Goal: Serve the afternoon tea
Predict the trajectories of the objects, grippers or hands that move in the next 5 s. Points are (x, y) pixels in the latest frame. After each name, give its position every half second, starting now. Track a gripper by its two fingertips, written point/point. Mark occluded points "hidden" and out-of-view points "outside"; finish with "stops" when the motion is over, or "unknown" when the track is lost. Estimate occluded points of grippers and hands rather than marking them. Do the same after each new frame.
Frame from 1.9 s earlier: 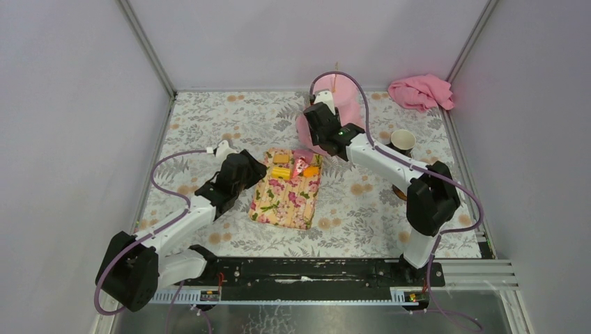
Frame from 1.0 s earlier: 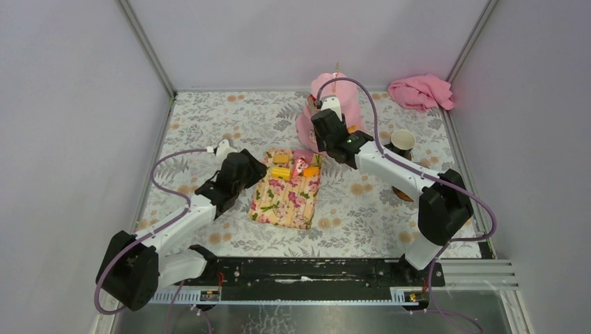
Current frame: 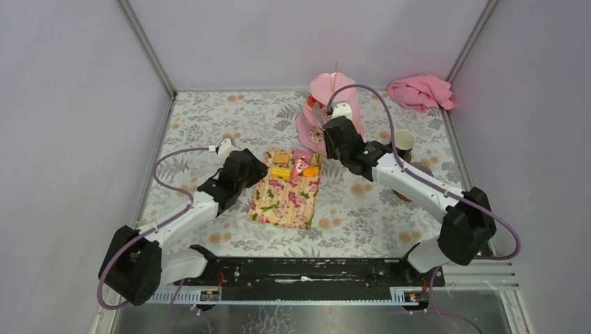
metal tongs: (321, 121) (321, 139) (323, 157) (324, 169) (320, 174) (318, 178) (316, 182) (311, 187) (307, 190) (304, 190) (300, 189)
left gripper: (263, 175)/(267, 168) (266, 175)/(270, 168) (271, 171)/(276, 165) (289, 159)/(295, 153) (304, 153)/(310, 148) (300, 161)/(307, 157) (297, 168)/(304, 165) (295, 170)/(303, 166) (293, 171)/(301, 168) stops
right gripper: (323, 129)/(329, 125) (325, 150)/(331, 146) (329, 170)/(335, 167) (331, 181)/(336, 177) (328, 186)/(333, 183) (326, 190)/(331, 186) (323, 193)/(329, 190) (317, 196)/(322, 192) (311, 198)/(316, 194) (306, 197)/(311, 192) (300, 195)/(306, 191)

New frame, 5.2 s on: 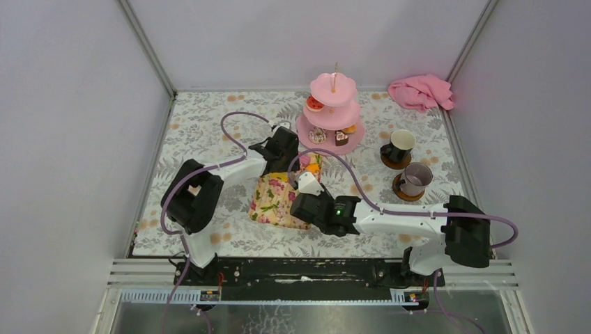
pink strawberry cake slice: hidden hidden hidden (298, 173) (305, 164) (318, 147) (313, 152) (303, 166) (299, 171) stops
metal tongs: (298, 188) (295, 187) (298, 185) (303, 182) (310, 172) (322, 156) (318, 160) (308, 175) (303, 184) (299, 186) (297, 188)
left gripper: (288, 173)/(296, 171) (288, 173)/(296, 171) (289, 167)/(296, 163) (289, 158)/(296, 152) (281, 162)/(287, 157) (278, 165)/(285, 160) (283, 163)/(290, 158) (288, 163)/(295, 158) stops
right gripper: (297, 195)/(304, 191) (294, 194)/(300, 190) (297, 192)/(304, 188) (302, 189)/(308, 186) (310, 182)/(316, 179) (320, 168)/(327, 166) (316, 171)/(322, 169) (307, 183)/(314, 181) (302, 191)/(308, 189) (298, 195)/(305, 192) (295, 197)/(302, 194)

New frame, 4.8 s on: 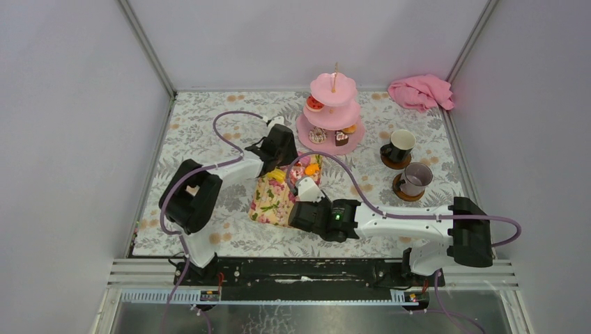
pink strawberry cake slice: (297, 173) (297, 174) (296, 175) (295, 175) (295, 175) (295, 175) (295, 174) (295, 173) (296, 171) (299, 165) (307, 151)
metal tongs: (297, 187) (295, 189) (292, 190) (292, 190) (292, 190) (292, 190) (292, 190) (293, 188) (297, 184) (302, 176) (309, 162)
left gripper: (288, 165)/(295, 161) (289, 168)/(297, 164) (290, 171)/(298, 167) (290, 173)/(298, 169) (290, 173)/(298, 170) (290, 173)/(298, 170) (291, 171)/(299, 167) (293, 165)/(300, 161) (291, 154)/(298, 149) (285, 152)/(292, 146) (280, 155)/(286, 150)
right gripper: (295, 197)/(303, 194) (293, 198)/(300, 195) (290, 199)/(298, 196) (290, 199)/(297, 196) (290, 198)/(297, 196) (290, 198)/(296, 196) (290, 198)/(297, 196) (292, 198)/(298, 195) (296, 193)/(302, 190) (300, 187)/(306, 184) (306, 175)/(313, 173)

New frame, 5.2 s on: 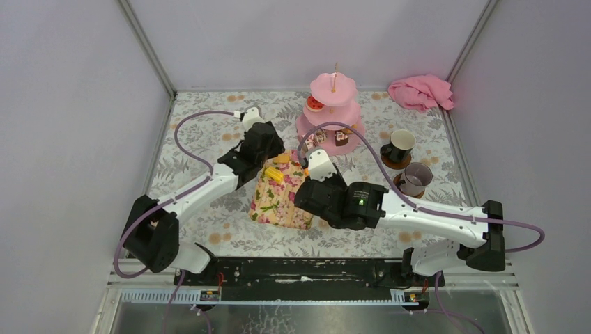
metal tongs: (313, 155) (323, 142) (333, 130) hidden hidden hidden hidden hidden hidden hidden hidden
right gripper: (309, 169)/(316, 167) (319, 153)/(325, 151) (328, 137)/(334, 135) (334, 123)/(341, 121) (338, 113)/(344, 111) (340, 110)/(347, 109) (340, 110)/(347, 108) (341, 109)/(347, 107) (341, 109)/(348, 107) (343, 110)/(351, 108) (348, 111)/(356, 109)

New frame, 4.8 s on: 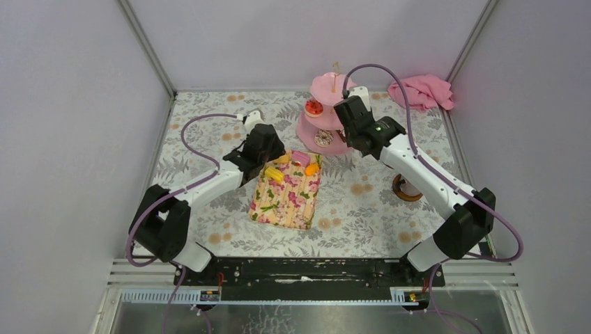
metal tongs: hidden hidden hidden hidden (308, 165) (296, 178) (287, 187) (282, 191) (279, 193) stops
left gripper: (278, 159)/(284, 153) (278, 159)/(284, 153) (275, 162)/(282, 156) (268, 169)/(274, 163) (264, 175)/(269, 168) (263, 177)/(268, 171) (263, 179)/(268, 172) (264, 178)/(270, 172) stops
right gripper: (344, 110)/(353, 108) (352, 113)/(360, 111) (348, 125)/(356, 123) (327, 153)/(335, 149) (310, 175)/(317, 171) (298, 189)/(306, 185) (290, 197)/(297, 194) (285, 201)/(292, 197) (281, 203)/(289, 200) stops

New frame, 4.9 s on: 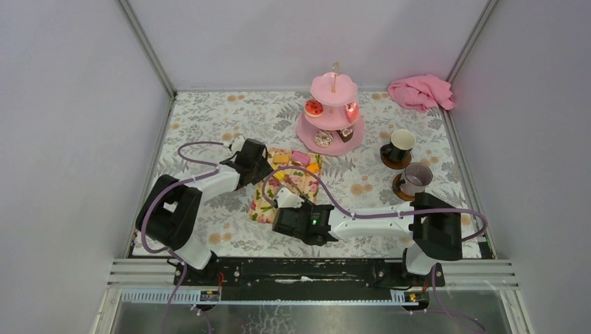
left gripper: (268, 176)/(273, 170) (267, 176)/(273, 170) (267, 176)/(272, 169) (267, 173)/(273, 166) (267, 169)/(272, 162) stops
right gripper: (279, 206)/(286, 202) (278, 201)/(286, 198) (279, 198)/(286, 194) (278, 196)/(285, 192) (278, 196)/(284, 193) (278, 200)/(286, 196) (277, 201)/(285, 197) (274, 200)/(281, 197) (273, 198)/(281, 194) stops

